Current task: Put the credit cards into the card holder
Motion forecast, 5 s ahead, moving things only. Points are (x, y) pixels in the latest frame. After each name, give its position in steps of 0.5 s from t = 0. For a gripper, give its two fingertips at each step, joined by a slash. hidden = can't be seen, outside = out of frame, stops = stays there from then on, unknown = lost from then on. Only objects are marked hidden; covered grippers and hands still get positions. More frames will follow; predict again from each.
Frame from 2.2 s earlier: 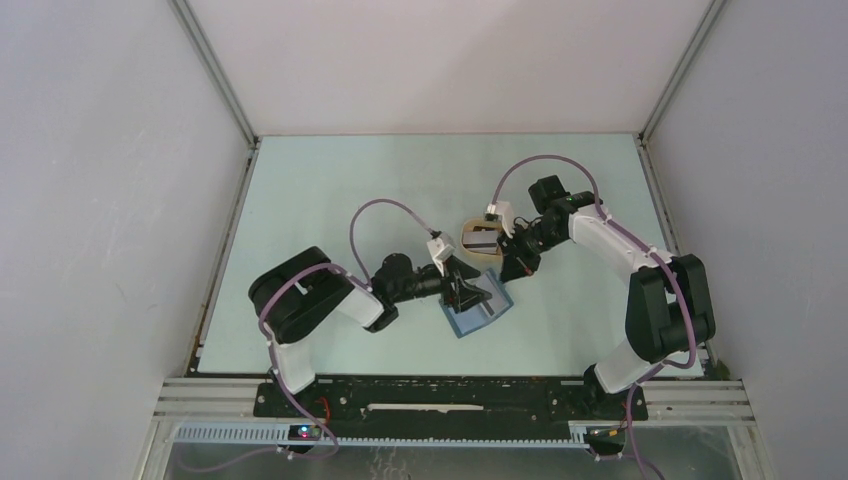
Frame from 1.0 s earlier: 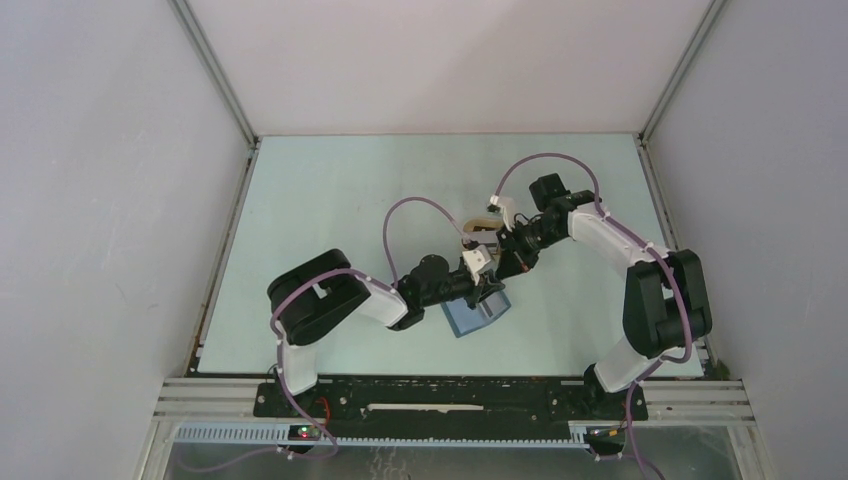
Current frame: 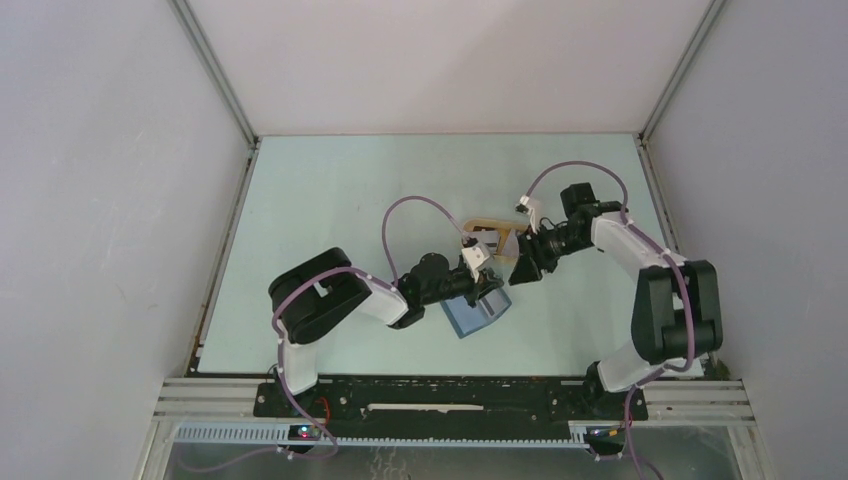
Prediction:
blue card holder: (474, 306) (475, 306) (476, 307) (479, 308) (487, 299) (499, 278) (503, 259) (498, 257) (493, 268) (489, 275) (489, 287)
robot's left gripper: (503, 281)/(503, 281) (502, 279)/(502, 279) (502, 277)/(502, 277) (500, 274)/(501, 275) (474, 264)/(487, 281) (446, 248)/(466, 266) (443, 246)/(460, 260) (463, 259)/(475, 276) (473, 269)/(483, 292) (471, 267)/(482, 286) (476, 274)/(485, 284)
robot's right gripper: (510, 281)/(517, 273) (506, 289)/(511, 285) (496, 295)/(502, 291) (497, 296)/(497, 296) (504, 293)/(504, 293) (519, 273)/(519, 273) (531, 258)/(531, 258) (521, 255)/(522, 255) (507, 267)/(507, 267) (497, 280)/(497, 280) (496, 288)/(496, 288)

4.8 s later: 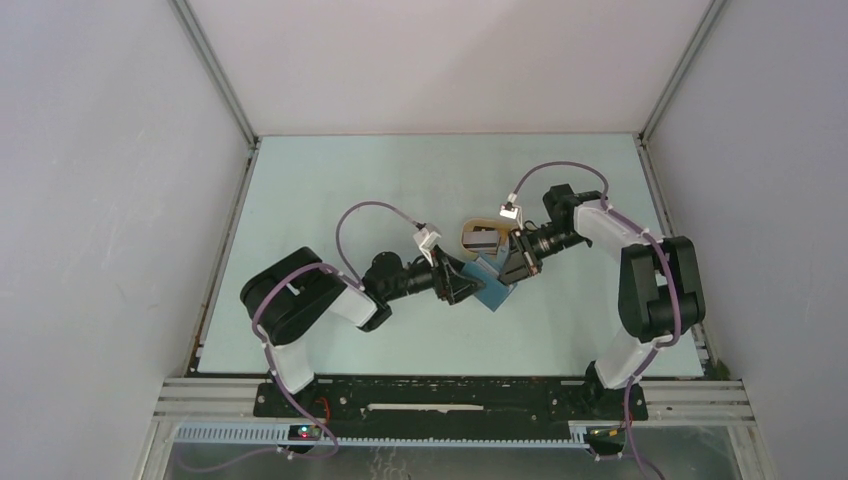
blue card holder: (489, 282) (490, 297) (492, 300) (494, 302) (496, 304) (499, 306) (503, 312) stops
robot's left gripper: (474, 268)/(484, 282) (474, 294)/(484, 301) (477, 301)/(489, 306) (478, 298)/(490, 303) (484, 301)/(490, 304) (489, 304)/(494, 307) (494, 311)/(498, 314) stops
robot's right gripper: (497, 285)/(497, 285) (497, 300)/(497, 300) (499, 298)/(505, 295) (512, 274)/(519, 267) (510, 291)/(516, 270) (523, 281)/(531, 271) (521, 286)/(528, 273) (526, 290)/(521, 263) (525, 286)/(520, 271) (524, 281)/(522, 277) (524, 281)/(524, 281)

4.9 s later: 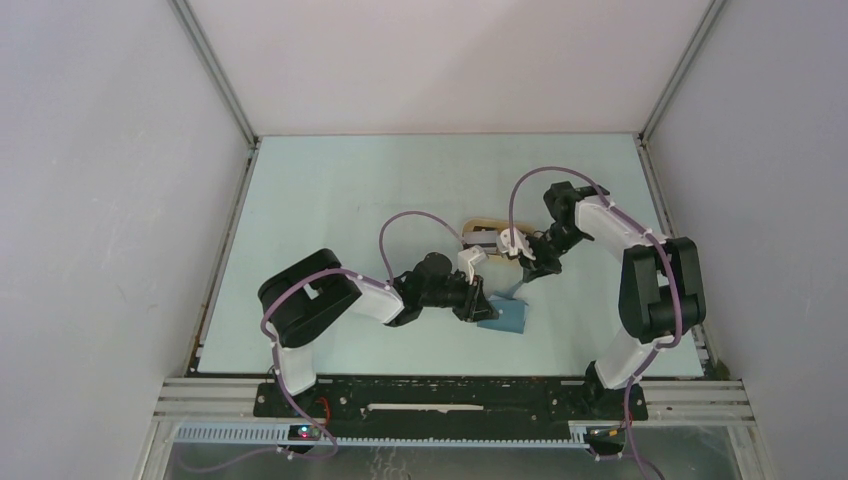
robot's left gripper: (495, 313)/(498, 316) (486, 307)/(494, 312) (483, 299)/(487, 301) (486, 299)/(489, 300) (487, 298)/(489, 299) (480, 288)/(490, 289) (465, 278)/(471, 279) (469, 296)/(474, 297) (475, 296)/(476, 296) stops
robot's right gripper: (524, 281)/(524, 281) (515, 290)/(515, 290) (508, 292)/(508, 292) (504, 301)/(504, 301) (503, 298)/(503, 298) (507, 294)/(507, 294) (507, 294)/(507, 294) (503, 294)/(503, 294) stops

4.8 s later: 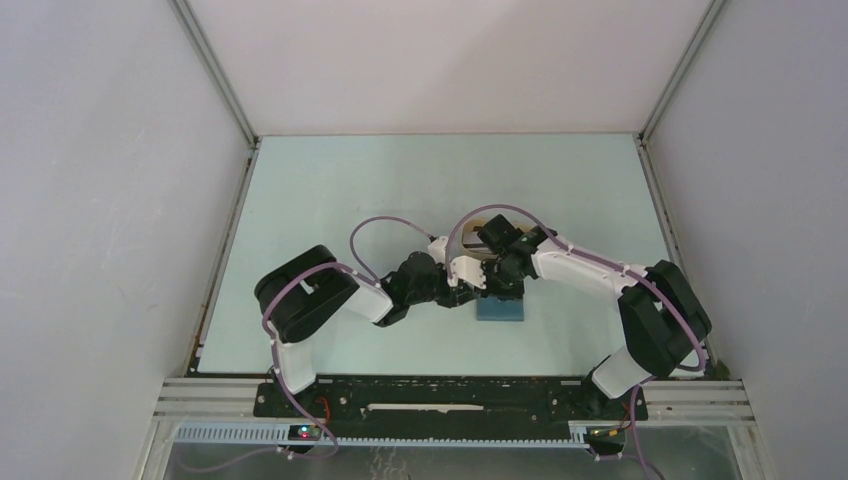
robot's left gripper: (477, 295)/(477, 295) (477, 294)/(477, 294) (477, 294)/(477, 294) (478, 293)/(478, 293) (478, 292)/(478, 292) (471, 293)/(473, 293) (465, 283)/(470, 285) (449, 274)/(457, 278) (416, 253)/(435, 271) (378, 258)/(406, 274) (382, 265)/(410, 277)
robot's right gripper: (502, 299)/(502, 299) (502, 300)/(502, 300) (503, 302)/(503, 302) (502, 303)/(502, 303) (502, 303)/(502, 303) (500, 303)/(500, 303) (507, 303)/(507, 296) (500, 296)/(500, 296) (501, 298)/(500, 293) (512, 339)/(511, 335) (500, 323)/(499, 320)

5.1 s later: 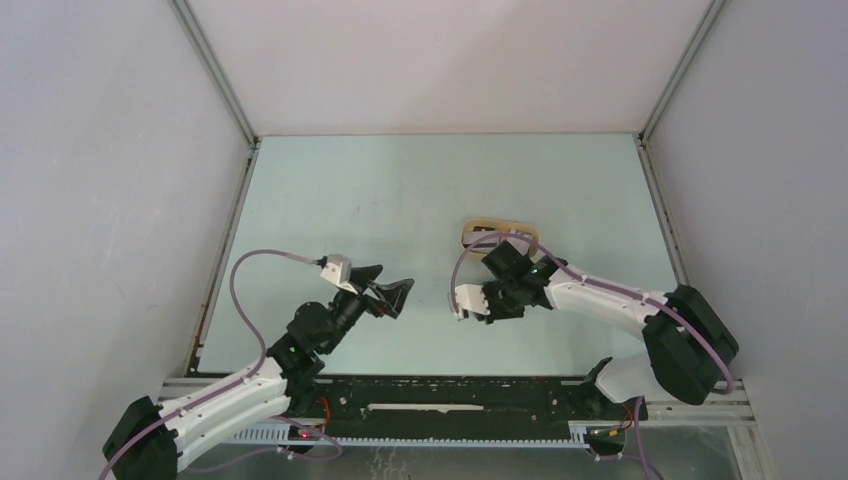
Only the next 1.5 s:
robot's left gripper: (382, 266)/(411, 278) (380, 244)/(410, 256) (365, 221)/(396, 236) (364, 225)/(395, 242)
robot's right gripper: (498, 314)/(497, 310) (535, 246)/(557, 210) (553, 217)/(588, 190) (561, 219)/(599, 196)

